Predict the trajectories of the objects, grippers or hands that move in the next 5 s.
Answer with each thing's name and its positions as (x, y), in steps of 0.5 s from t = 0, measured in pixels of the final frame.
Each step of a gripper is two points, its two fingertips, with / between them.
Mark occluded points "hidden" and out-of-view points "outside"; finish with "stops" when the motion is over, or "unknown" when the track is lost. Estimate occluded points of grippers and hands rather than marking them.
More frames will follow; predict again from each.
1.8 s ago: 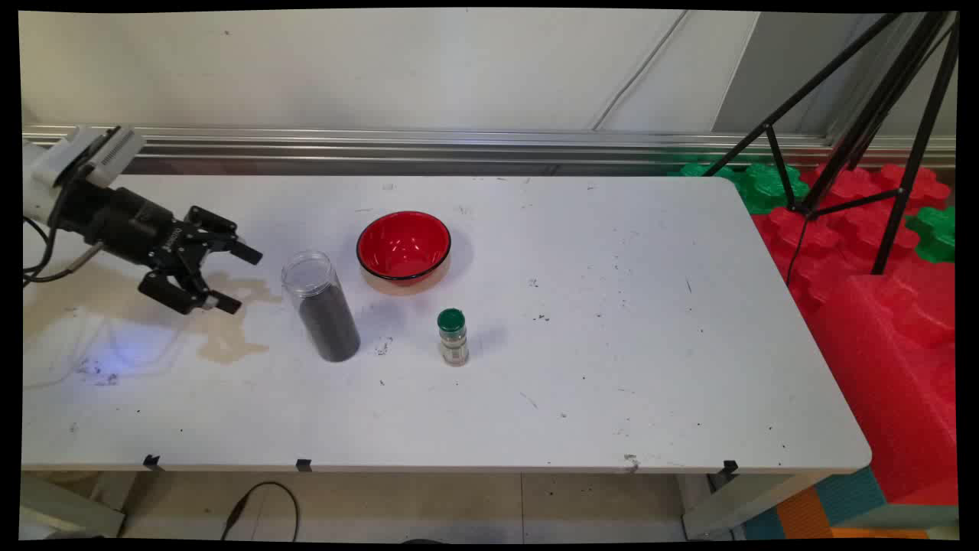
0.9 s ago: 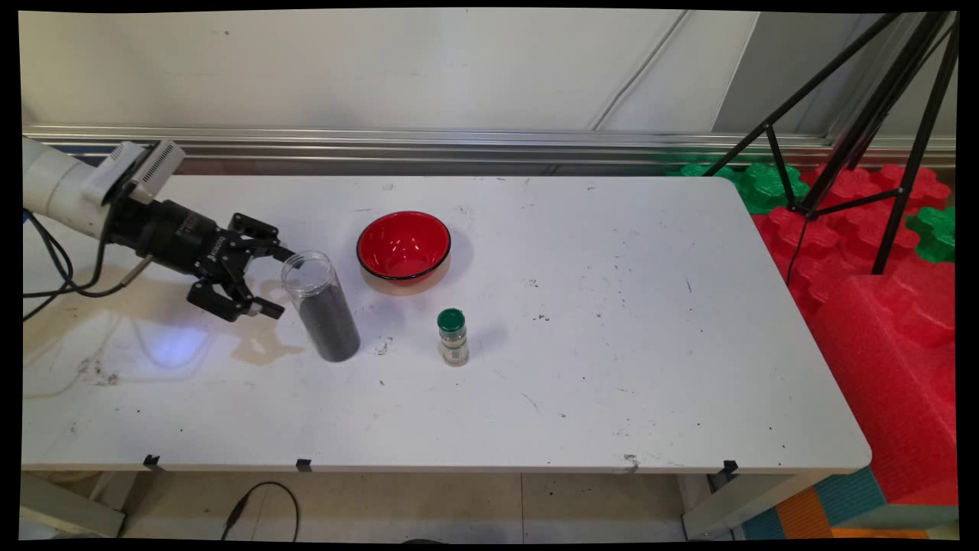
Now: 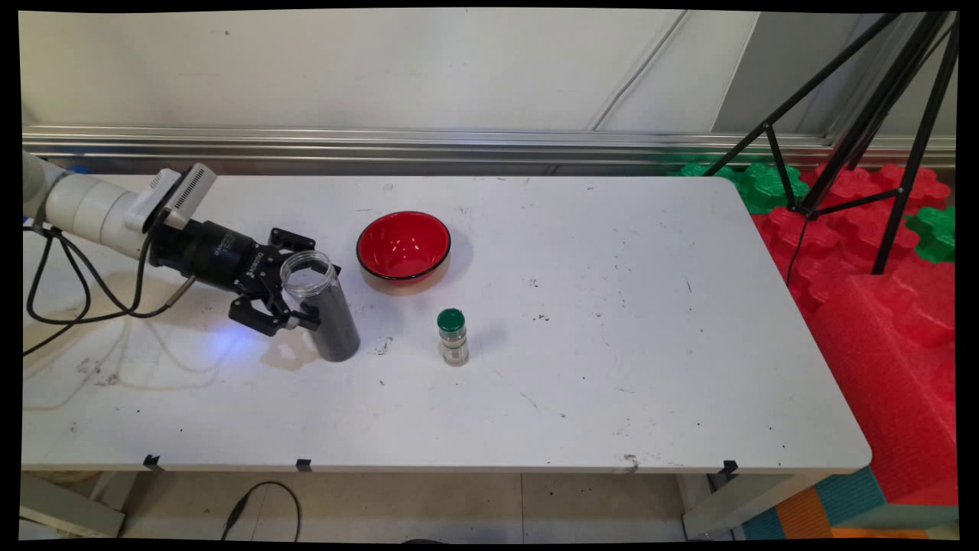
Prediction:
clear bottle of dark granules: (321, 308) (325, 308) (329, 306) (330, 300) (331, 295) (333, 281) (337, 251) (345, 211) (357, 165) (369, 125) (379, 96)
black two-finger gripper: (318, 324)/(340, 272) (328, 326)/(348, 274) (335, 324)/(353, 272) (340, 316)/(354, 271) (344, 308)/(354, 269) (349, 292)/(356, 258) (353, 257)/(358, 228) (364, 213)/(365, 187) (379, 166)/(376, 142) (393, 125)/(388, 103) (403, 98)/(397, 76)

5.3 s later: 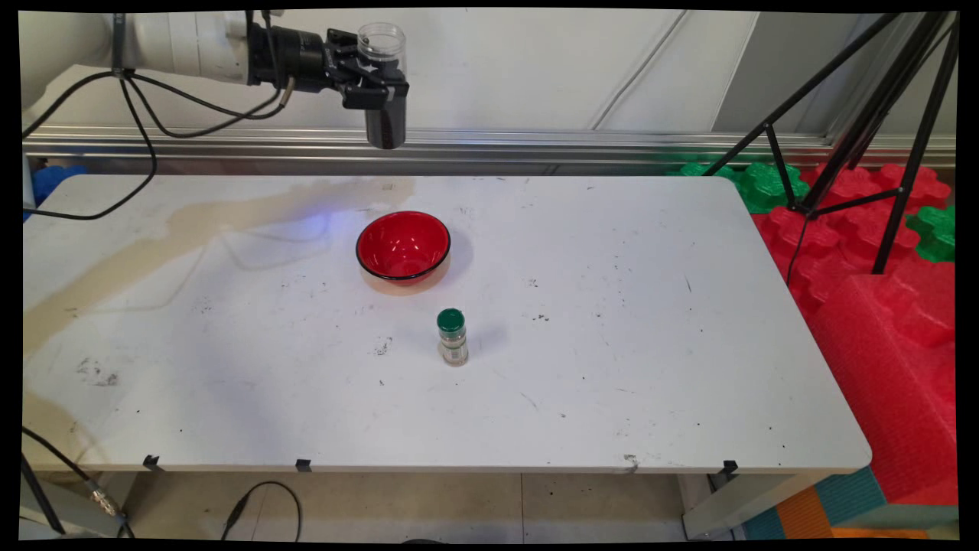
clear bottle of dark granules: (384, 86) (389, 101) (392, 119) (392, 128) (393, 135) (393, 147) (392, 160) stops
black two-finger gripper: (407, 90)/(401, 67) (409, 110)/(404, 82) (411, 133)/(408, 103) (411, 142)/(410, 110) (410, 151)/(412, 118) (410, 162)/(413, 130) (408, 177)/(413, 147) (409, 181)/(415, 151) (411, 177)/(414, 149) (413, 171)/(413, 145) (415, 166)/(414, 142)

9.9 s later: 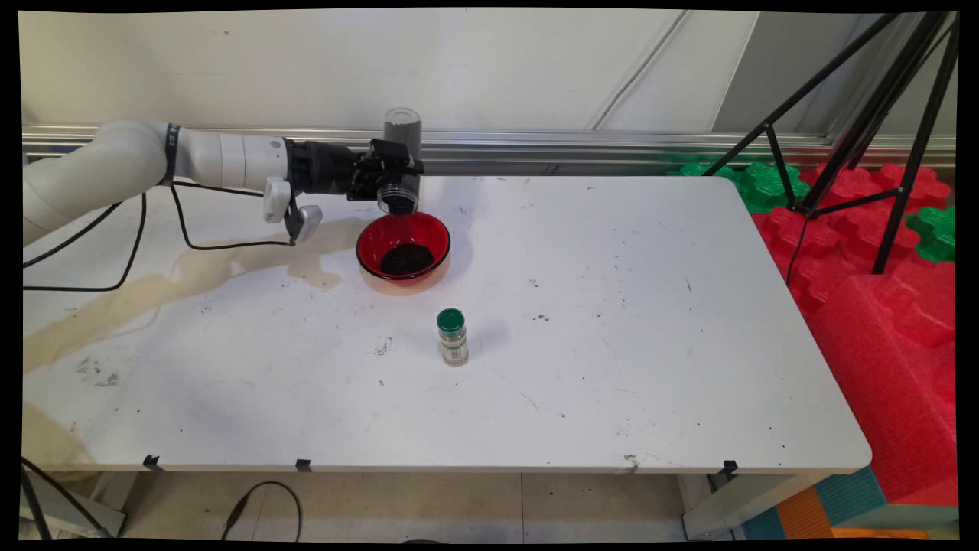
clear bottle of dark granules: (401, 161) (396, 156) (392, 152) (387, 145) (383, 133) (381, 120) (379, 114) (374, 121) (367, 141) (354, 175) (341, 217)
black two-finger gripper: (422, 170)/(419, 147) (417, 168)/(417, 145) (412, 166)/(415, 143) (407, 162)/(411, 134) (403, 150)/(406, 120) (401, 137)/(402, 105) (400, 129)/(397, 96) (396, 134)/(393, 104) (386, 152)/(386, 122) (371, 183)/(374, 153) (356, 226)/(363, 194)

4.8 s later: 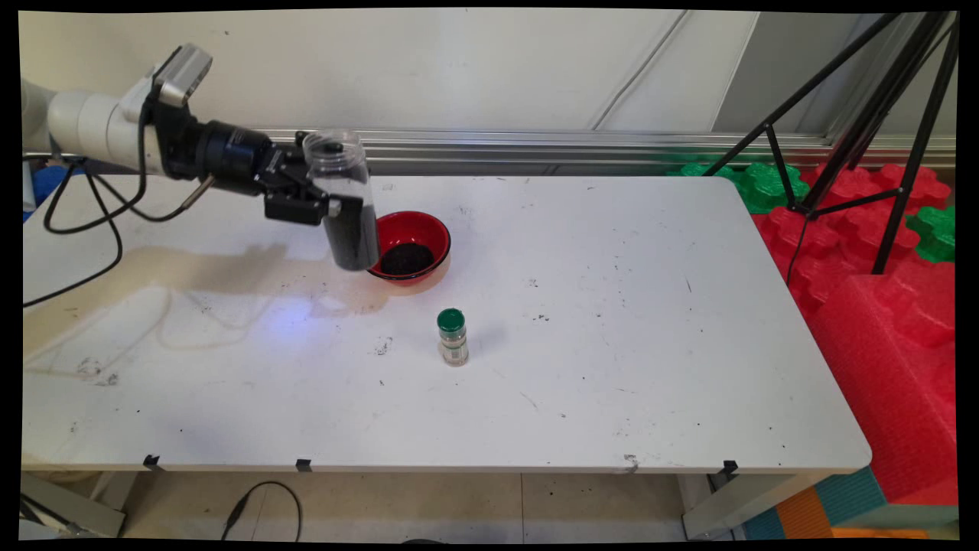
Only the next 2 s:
clear bottle of dark granules: (344, 201) (337, 241) (340, 263) (343, 284) (346, 300)
black two-finger gripper: (361, 208)/(366, 178) (350, 253)/(358, 218) (353, 274)/(361, 239) (357, 294)/(365, 258) (359, 309)/(367, 272)

